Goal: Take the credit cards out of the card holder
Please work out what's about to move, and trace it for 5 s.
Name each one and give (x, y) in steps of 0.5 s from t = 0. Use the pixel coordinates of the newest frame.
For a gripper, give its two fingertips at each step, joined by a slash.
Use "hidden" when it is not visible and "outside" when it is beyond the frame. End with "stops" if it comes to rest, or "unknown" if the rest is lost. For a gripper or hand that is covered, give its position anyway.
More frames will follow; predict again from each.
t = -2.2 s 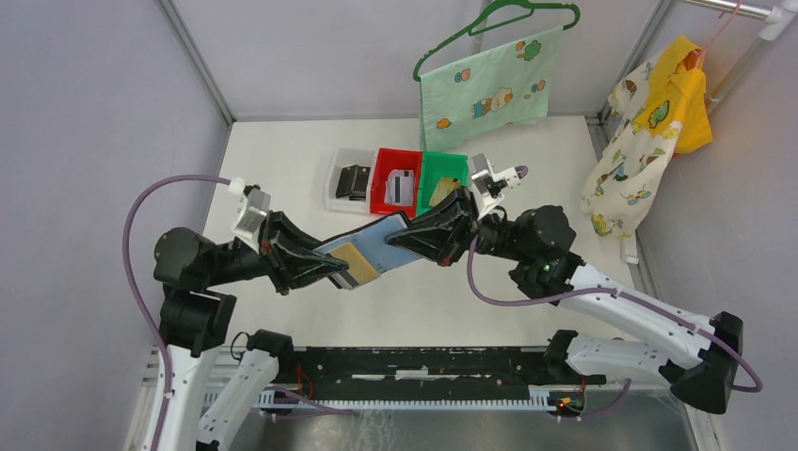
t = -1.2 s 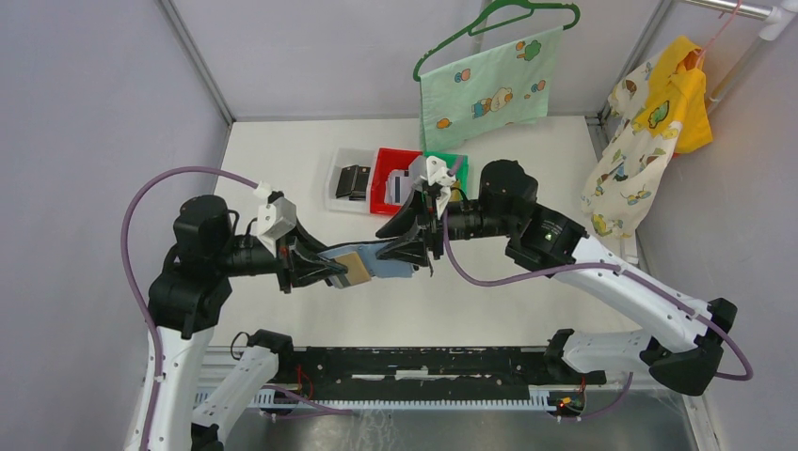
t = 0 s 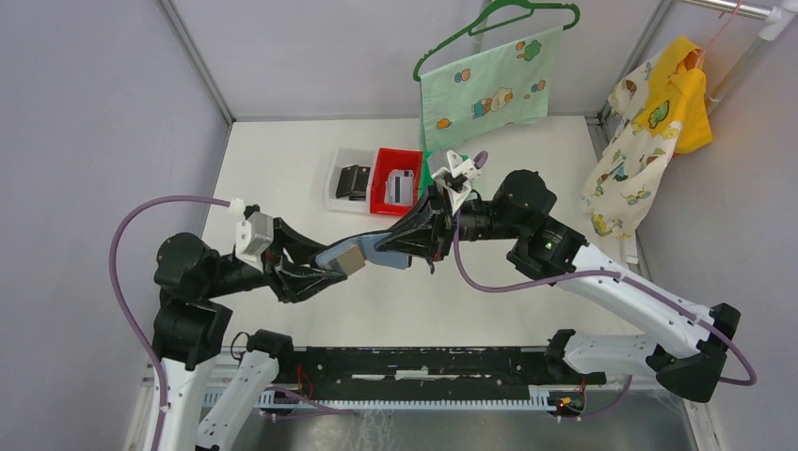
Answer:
blue card holder: (363, 253) (364, 258) (367, 247) (369, 237) stops
gold credit card: (348, 262) (349, 264) (352, 252) (354, 242) stops
robot's left gripper: (344, 252)/(347, 271) (345, 252)/(348, 268) (349, 259)/(349, 265) (355, 235)/(357, 238) stops
robot's right gripper: (375, 242)/(375, 242) (376, 248)/(376, 248) (380, 249)/(380, 233) (389, 203)/(401, 168) (375, 251)/(383, 228) (377, 253)/(381, 233) (376, 246)/(379, 227) (372, 248)/(373, 234) (369, 245)/(369, 237) (362, 234)/(362, 234) (364, 238)/(364, 238)

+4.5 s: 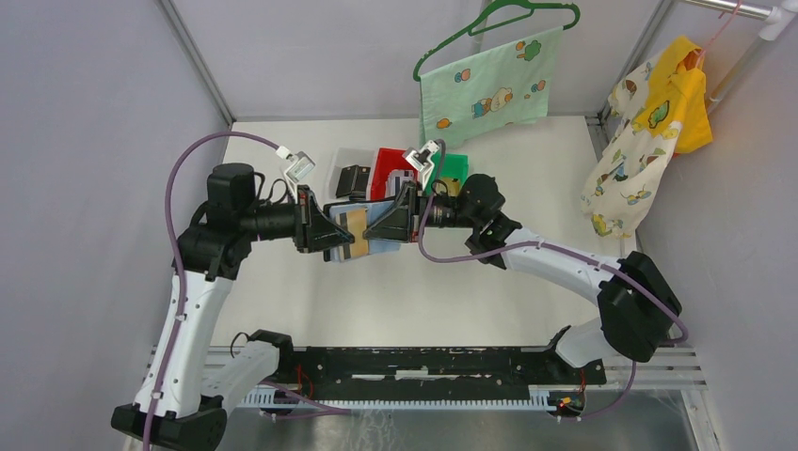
gold credit card: (354, 234) (356, 239) (357, 241) (359, 239) (358, 234) (356, 234) (356, 236) (358, 242) (362, 246) (364, 247) (367, 249)
robot's right gripper: (362, 234)/(362, 234) (363, 238)/(363, 238) (373, 241)/(373, 241) (377, 239)/(376, 238) (369, 236)/(367, 229) (362, 231)/(362, 230) (364, 236)/(364, 236) (366, 241)/(366, 241) (371, 245)/(371, 245) stops

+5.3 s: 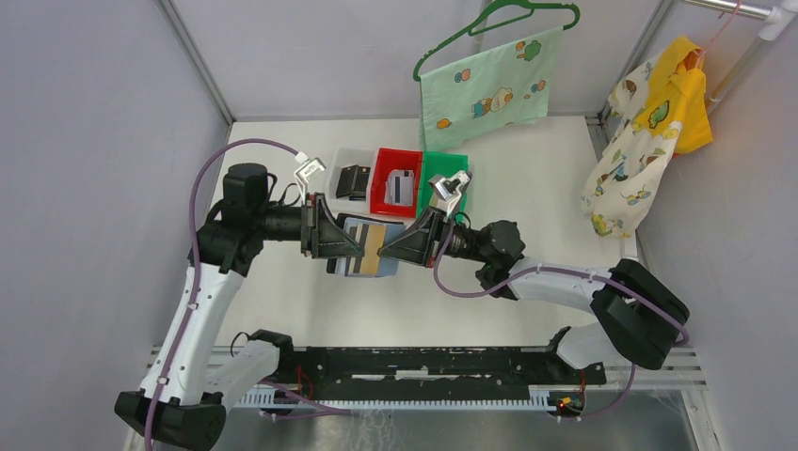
gold credit card: (369, 249) (371, 250) (373, 250) (372, 249) (371, 245) (372, 246) (399, 233) (425, 210) (444, 181) (443, 190) (447, 194)
robot's right gripper: (379, 249)/(379, 249) (384, 249)/(384, 249) (384, 251)/(381, 248) (383, 250)/(378, 245) (376, 246)/(374, 242) (376, 246)/(376, 246) (396, 245)/(396, 245) (438, 207)/(438, 207) (452, 171)/(452, 171) (445, 189)/(445, 189) (447, 188)/(458, 186)

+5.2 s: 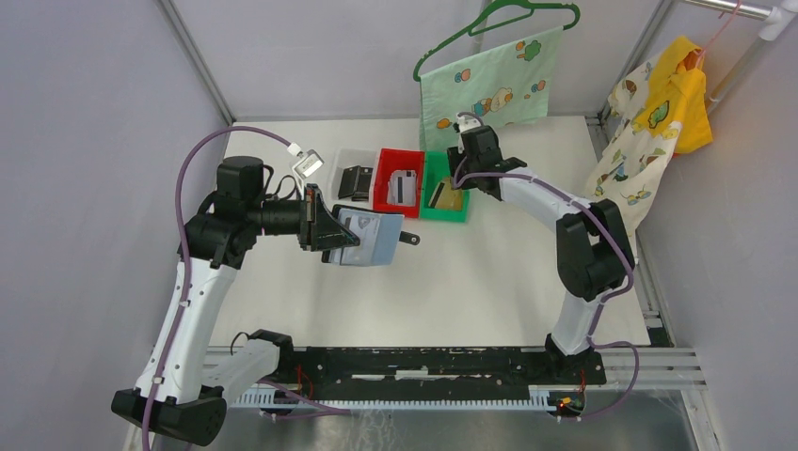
blue card holder: (363, 237) (363, 237) (363, 237) (363, 238) (363, 239) (363, 245) (364, 257) (364, 263) (363, 264) (362, 262) (365, 256)
clear bin with black cards: (353, 181) (353, 181) (353, 181) (353, 181) (356, 196) (359, 206) stops
red bin with silver cards: (398, 183) (398, 183) (398, 183) (398, 184) (404, 193) (408, 198) stops
robot's left gripper: (358, 238)/(360, 240) (358, 238)/(360, 241) (358, 238)/(359, 241) (357, 239)/(359, 242) (357, 240)/(358, 243) (357, 246)/(358, 249) (356, 263)/(356, 266) (355, 264)/(355, 268) (356, 266)/(356, 269) (356, 264)/(356, 267) (356, 253)/(357, 256)
robot's right gripper: (454, 180)/(468, 178) (418, 173)/(440, 166) (415, 179)/(437, 172) (418, 184)/(431, 180) (422, 188)/(432, 185) (420, 200)/(446, 192) (408, 209)/(429, 187) (402, 232)/(407, 203) (400, 244)/(398, 215) (388, 259)/(385, 246) (378, 262)/(377, 256)

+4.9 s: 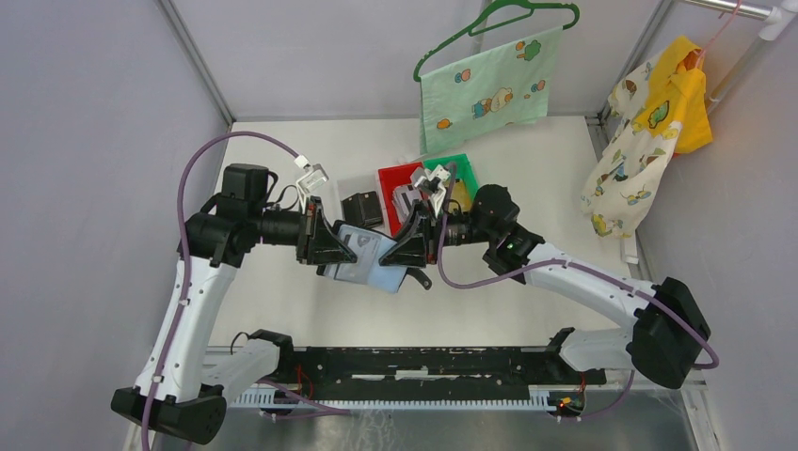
robot's right gripper: (379, 262)/(379, 256) (375, 257)/(375, 257) (376, 254)/(376, 254) (381, 247)/(381, 247) (379, 253)/(379, 252) (384, 255)/(385, 249) (406, 223)/(413, 209) (380, 250)/(378, 225) (370, 245)/(369, 240) (368, 242)/(368, 241) (375, 238)/(376, 220)

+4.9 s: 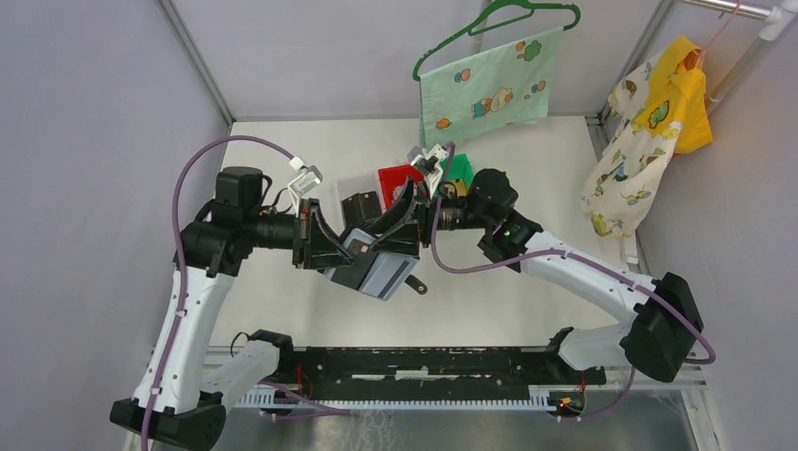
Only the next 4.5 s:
blue card holder: (370, 264) (369, 236) (368, 218) (368, 217) (363, 218) (359, 215) (356, 210) (358, 211) (362, 214) (363, 216)
black credit card: (355, 263) (358, 237) (359, 220) (359, 218) (356, 218) (353, 215) (350, 211) (351, 210) (354, 213) (355, 216)
robot's left gripper: (357, 258)/(357, 261) (357, 236)/(359, 238) (359, 213)/(360, 215) (360, 213)/(362, 214) (359, 212)/(360, 213) (355, 207)/(357, 209) (354, 204)/(356, 206) (354, 200)/(356, 201) (360, 206)/(361, 207) (359, 209)/(361, 210)
robot's right gripper: (371, 244)/(370, 228) (404, 215)/(409, 195) (383, 248)/(383, 235) (375, 245)/(371, 235) (366, 241)/(363, 235) (360, 231)/(360, 230) (358, 224)/(358, 223) (353, 221)/(353, 221) (362, 226)/(362, 226) (364, 227)/(364, 227)

